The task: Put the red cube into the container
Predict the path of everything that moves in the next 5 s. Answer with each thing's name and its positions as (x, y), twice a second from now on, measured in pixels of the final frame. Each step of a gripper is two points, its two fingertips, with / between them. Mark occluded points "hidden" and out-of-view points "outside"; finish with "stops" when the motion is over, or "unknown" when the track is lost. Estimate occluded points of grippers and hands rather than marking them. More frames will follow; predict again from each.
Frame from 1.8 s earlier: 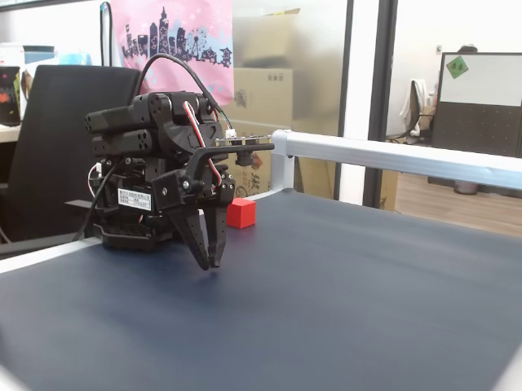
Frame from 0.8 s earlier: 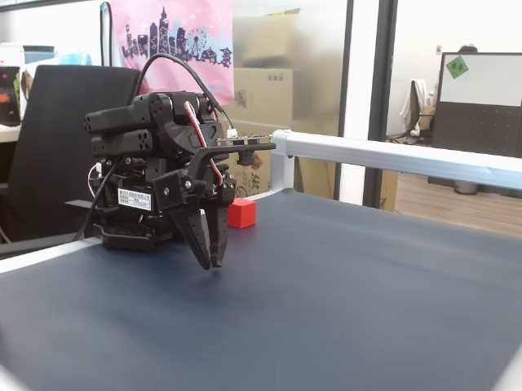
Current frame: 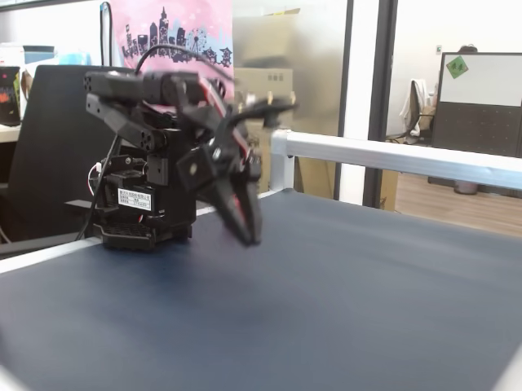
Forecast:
red cube: (239, 213) (239, 213) (239, 213) (239, 213) (239, 213) (239, 213) (238, 213) (238, 213) (246, 217) (218, 211) (181, 204)
black robot gripper: (248, 245)/(257, 243) (288, 190)/(294, 187) (284, 178)/(278, 173) (269, 172)/(252, 165) (248, 184)/(223, 175) (242, 200)/(215, 190) (242, 213)/(214, 202) (248, 212)/(225, 203) (254, 215)/(237, 206) (216, 208)/(221, 201) (166, 198)/(197, 194)

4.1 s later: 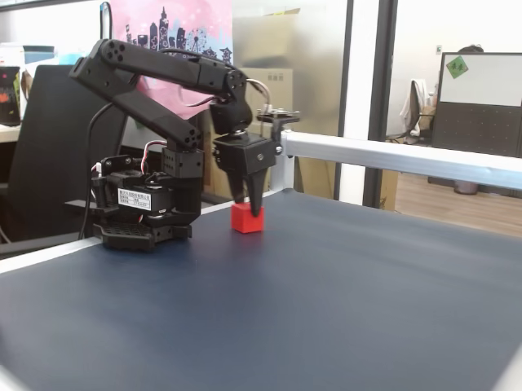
red cube: (247, 218) (210, 210) (174, 202) (144, 196) hidden hidden hidden hidden hidden hidden hidden
black robot gripper: (255, 216)/(240, 207) (206, 206)/(216, 200) (156, 196)/(193, 193) (117, 187)/(174, 187) outside outside outside outside outside outside outside

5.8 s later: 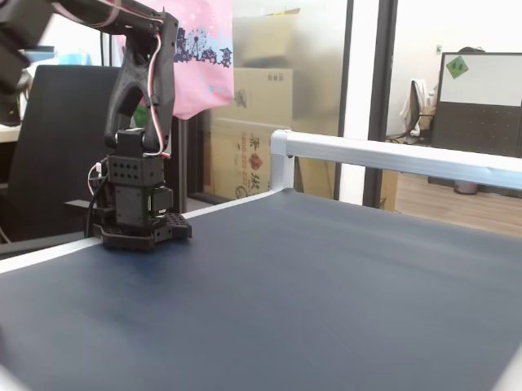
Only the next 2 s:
black robot gripper: outside (184, 155)/(208, 157) (230, 230)/(241, 229) (215, 265)/(225, 262) (207, 271)/(217, 268)

